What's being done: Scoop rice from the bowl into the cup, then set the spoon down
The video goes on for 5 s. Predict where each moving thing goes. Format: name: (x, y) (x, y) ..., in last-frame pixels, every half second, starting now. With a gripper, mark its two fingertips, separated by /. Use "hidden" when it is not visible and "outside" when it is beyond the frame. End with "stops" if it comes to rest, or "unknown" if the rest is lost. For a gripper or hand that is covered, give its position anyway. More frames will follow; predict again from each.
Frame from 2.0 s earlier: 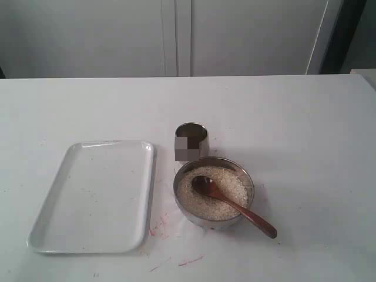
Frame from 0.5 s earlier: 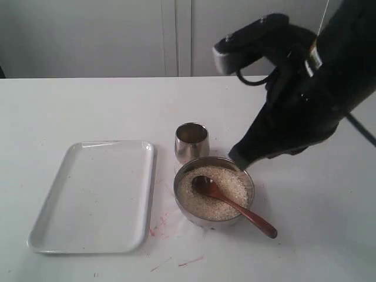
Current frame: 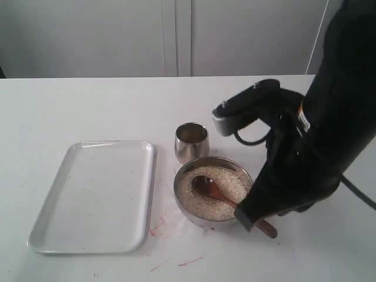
robot's right gripper: (276, 206)/(277, 206) (261, 223)/(261, 223) (257, 219)/(261, 216) (247, 226)/(264, 209) (241, 221)/(257, 205) (246, 223)/(261, 207) (243, 228)/(260, 212) (241, 225)/(257, 209) (244, 233)/(260, 217) (238, 228)/(254, 214) (242, 225)/(250, 217)

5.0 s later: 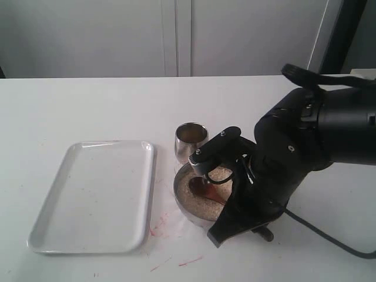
dark wooden spoon: (227, 205) (229, 196) (271, 169) (273, 164) (251, 174) (258, 189) (255, 190) (248, 193) (240, 194) hidden hidden
robot's right gripper: (242, 225)/(250, 217) (243, 218)/(252, 211) (290, 193)/(299, 183) (310, 163)/(316, 149) (285, 174)/(287, 161) (286, 186)/(286, 174) (282, 185)/(283, 173) (276, 192)/(277, 180) (264, 197)/(264, 185) (277, 194)/(278, 182) (268, 203)/(270, 191)

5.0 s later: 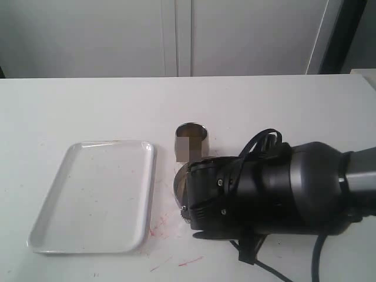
dark wooden spoon: hidden (230, 199) (232, 197) (234, 200) (238, 196) (241, 195) (244, 194) (242, 187) (223, 156) (221, 139) (223, 132)
robot's right gripper: (268, 203)/(270, 191) (251, 218)/(255, 206) (255, 216)/(261, 206) (257, 221)/(264, 211) (260, 227)/(268, 217) (257, 223)/(266, 214) (259, 222)/(267, 214) (262, 208)/(271, 200) (241, 171)/(249, 163) (232, 158)/(240, 151) (234, 145)/(241, 139)

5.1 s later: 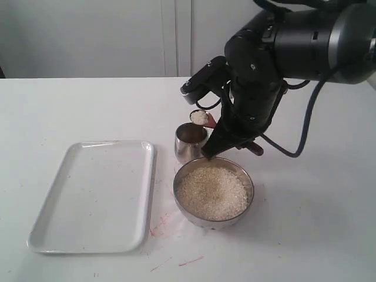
dark wooden spoon: (223, 130) (224, 132) (224, 133) (224, 132) (224, 131) (223, 130) hidden hidden hidden (234, 136) (186, 142)
robot's right gripper: (236, 146)/(244, 139) (241, 145)/(248, 137) (241, 147)/(247, 139) (241, 144)/(246, 136) (241, 143)/(246, 134) (245, 141)/(249, 131) (244, 141)/(246, 130) (235, 134)/(236, 123) (235, 133)/(236, 123) (237, 144)/(240, 134) (208, 176)/(220, 171)

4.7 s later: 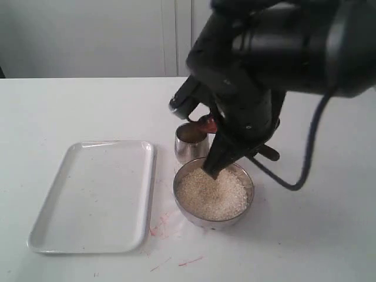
dark wooden spoon: (234, 136) (154, 147) (127, 166) (106, 182) stops
robot's right gripper: (248, 152)/(255, 143) (163, 170)/(176, 166) (104, 181)/(118, 179) (98, 198)/(110, 197) (88, 197)/(99, 196) (97, 199)/(108, 198) (103, 204)/(113, 203) (99, 203)/(110, 202) (96, 201)/(109, 200) (79, 151)/(92, 148) (174, 105)/(179, 103)

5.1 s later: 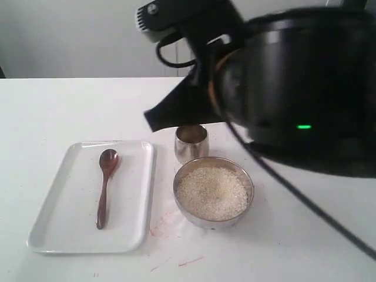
robot's right gripper: (201, 89)/(206, 87) (321, 62)/(327, 59) (341, 47)/(347, 44) (344, 27)/(350, 23) outside outside outside outside outside stops

